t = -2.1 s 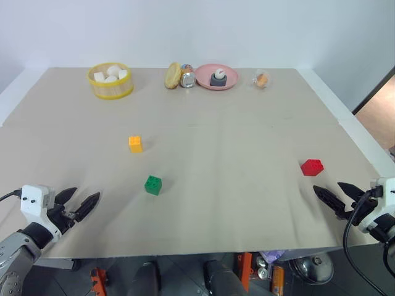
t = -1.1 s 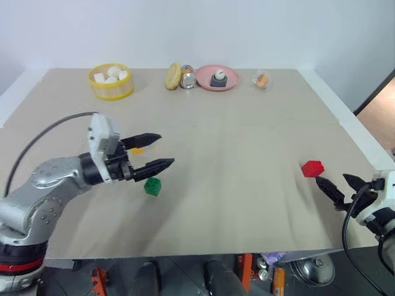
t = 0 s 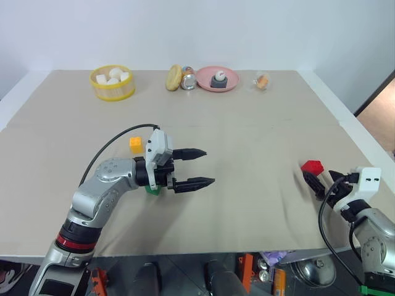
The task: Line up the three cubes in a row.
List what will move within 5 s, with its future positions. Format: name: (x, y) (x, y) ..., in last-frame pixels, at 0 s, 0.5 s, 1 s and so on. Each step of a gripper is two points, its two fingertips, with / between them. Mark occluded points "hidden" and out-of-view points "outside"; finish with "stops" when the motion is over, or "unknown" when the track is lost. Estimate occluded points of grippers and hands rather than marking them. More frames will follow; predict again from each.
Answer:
red cube: (312, 168) (310, 167) (297, 157) (283, 148) (260, 160) (250, 177) (242, 186) (236, 184) (240, 185) stops
left gripper: (207, 154)/(215, 180) (205, 150)/(214, 175) (188, 148)/(198, 173) (172, 147)/(182, 170) (169, 154)/(179, 178) (167, 157)/(176, 182) (165, 158)/(175, 184) (165, 158)/(175, 182) (164, 156)/(175, 180) (161, 156)/(173, 179) (145, 165)/(160, 184)
right gripper: (303, 171)/(328, 170) (297, 166)/(321, 166) (285, 159)/(304, 156) (272, 152)/(287, 146) (253, 167)/(263, 156) (245, 185)/(252, 171) (238, 195)/(242, 180) (232, 193)/(237, 178) (237, 195)/(240, 178) (245, 193)/(243, 169) (246, 159)/(249, 136)

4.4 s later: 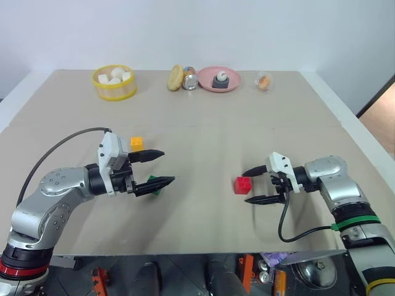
green cube: (153, 186) (153, 186) (153, 186) (153, 185) (153, 184) (153, 184) (152, 181) (170, 173) (189, 172) (204, 179) (212, 182)
left gripper: (165, 154)/(175, 178) (148, 163)/(162, 183) (131, 173)/(149, 188) (136, 177)/(156, 190) (141, 180)/(163, 192) (145, 181)/(169, 192) (144, 179)/(162, 185) (165, 169)/(177, 179) (186, 168)/(196, 179) (202, 175)/(210, 188) (210, 178)/(217, 191)
right gripper: (244, 200)/(242, 175) (246, 166)/(248, 143) (248, 131)/(254, 110) (238, 157)/(241, 134) (236, 173)/(236, 148) (235, 183)/(232, 156) (233, 180)/(232, 154) (239, 185)/(238, 158) (251, 190)/(253, 163) (256, 199)/(260, 171) (258, 203)/(262, 176)

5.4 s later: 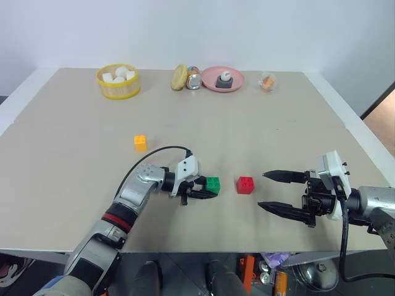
yellow cube: (141, 143) (141, 143) (141, 143) (141, 143) (141, 143) (141, 143) (143, 143) (145, 142) (150, 149) (161, 170) (176, 180)
left gripper: (211, 181)/(218, 195) (213, 179)/(220, 193) (217, 175)/(219, 202) (191, 164)/(196, 189) (143, 154)/(157, 174) (131, 158)/(151, 169) (133, 149)/(154, 156) (135, 139)/(158, 143) (145, 145)/(160, 149) (169, 165)/(174, 175) (188, 177)/(188, 190)
right gripper: (258, 203)/(262, 175) (258, 203)/(263, 175) (259, 197)/(264, 170) (262, 190)/(266, 162) (258, 185)/(261, 158) (241, 168)/(248, 140) (236, 166)/(243, 138) (231, 165)/(238, 137) (234, 166)/(239, 138) (241, 173)/(246, 144) (246, 184)/(249, 154)

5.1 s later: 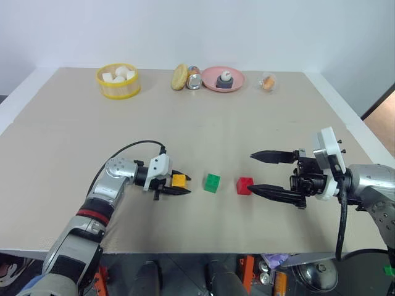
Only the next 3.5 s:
left gripper: (191, 179)/(191, 192) (189, 180)/(188, 192) (191, 179)/(191, 191) (189, 176)/(189, 192) (187, 172)/(187, 194) (178, 166)/(180, 192) (143, 154)/(154, 172) (114, 135)/(136, 143)
right gripper: (247, 187)/(250, 156) (247, 194)/(250, 162) (248, 192)/(250, 161) (248, 190)/(251, 158) (248, 186)/(251, 155) (247, 183)/(249, 152) (252, 166)/(259, 140) (257, 146)/(272, 129)

